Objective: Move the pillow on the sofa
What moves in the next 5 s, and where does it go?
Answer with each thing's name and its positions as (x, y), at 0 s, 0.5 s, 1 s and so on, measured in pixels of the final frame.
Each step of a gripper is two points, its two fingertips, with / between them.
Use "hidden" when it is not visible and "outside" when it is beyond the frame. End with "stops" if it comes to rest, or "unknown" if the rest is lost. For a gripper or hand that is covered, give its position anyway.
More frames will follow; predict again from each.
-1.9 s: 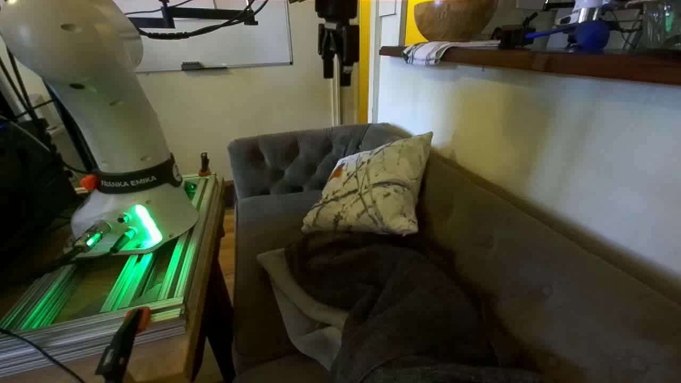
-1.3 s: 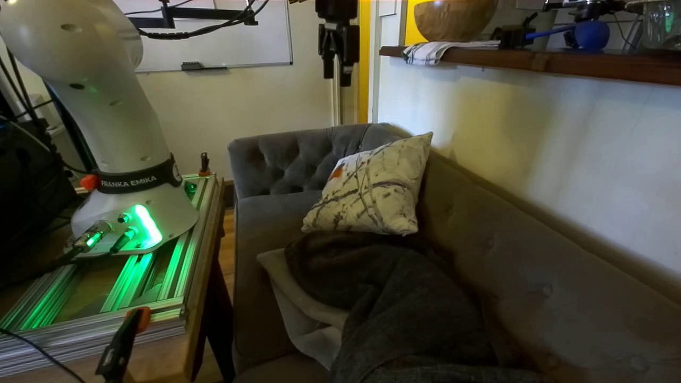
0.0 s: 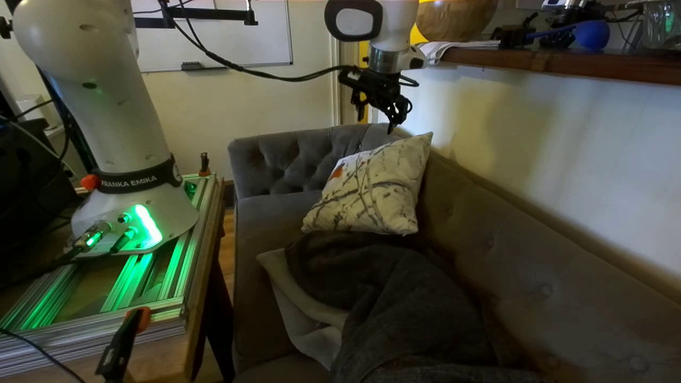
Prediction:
white pillow with bird and branch print: (373, 189) (373, 189) (373, 189) (373, 189) (373, 189) (373, 189) (373, 189) (373, 189) (370, 188) (367, 190) (362, 198)
gripper: (389, 133)/(362, 121) (392, 135)/(365, 122) (409, 179)/(382, 162) (416, 208)/(391, 190) (419, 217)/(395, 199) (426, 237)/(398, 221) (414, 234)/(392, 222) (404, 228)/(397, 224) (389, 218)/(386, 215) (351, 215)/(349, 211) (320, 234)/(319, 229)

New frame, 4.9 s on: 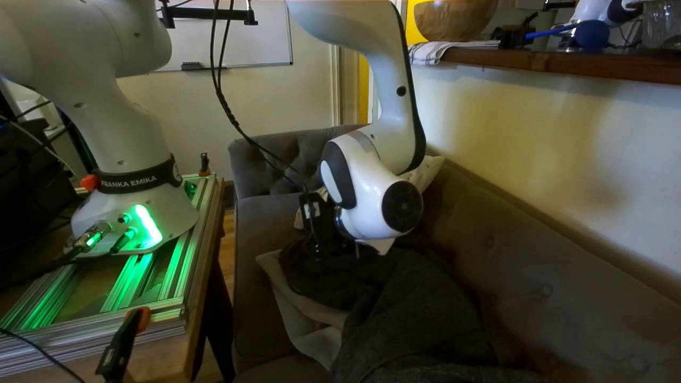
white pillow with bird and branch print: (364, 195) (355, 208) (352, 216) (355, 208) (364, 202) (365, 201) (365, 201) (365, 201) (360, 199) (363, 204) (351, 218)
gripper: (326, 228)/(325, 223) (301, 256)/(302, 251) (289, 284)/(291, 279) (312, 315)/(319, 295) (358, 292)/(360, 260) (420, 207)/(412, 182) (405, 201)/(395, 173) (372, 212)/(361, 185) (359, 200)/(351, 186) (361, 206)/(359, 202) (328, 233)/(328, 229)

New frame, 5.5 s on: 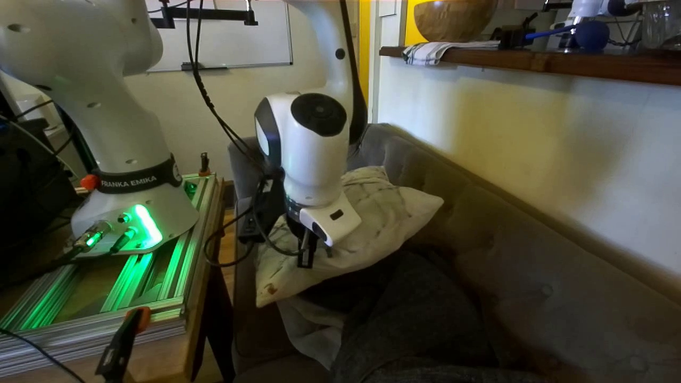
white pillow with bird and branch print: (339, 231) (348, 237) (347, 247) stops
gripper: (306, 264)/(306, 259) (319, 277)/(319, 273) (327, 310)/(329, 306) (304, 372)/(309, 368) (349, 316)/(357, 298) (384, 260)/(385, 232) (394, 193)/(382, 173) (360, 202)/(351, 182) (341, 197)/(339, 191) (352, 198)/(352, 198) (358, 208)/(358, 208)

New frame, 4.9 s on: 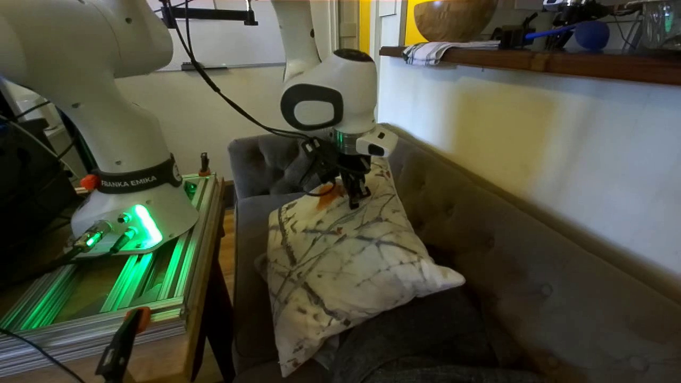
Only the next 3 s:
white pillow with bird and branch print: (346, 252) (356, 246) (367, 240) (365, 247) (364, 254) stops
gripper: (355, 207)/(354, 207) (368, 209)/(368, 209) (377, 226)/(377, 226) (382, 245)/(382, 245) (383, 245)/(383, 245) (385, 235)/(385, 235) (372, 209)/(370, 206)

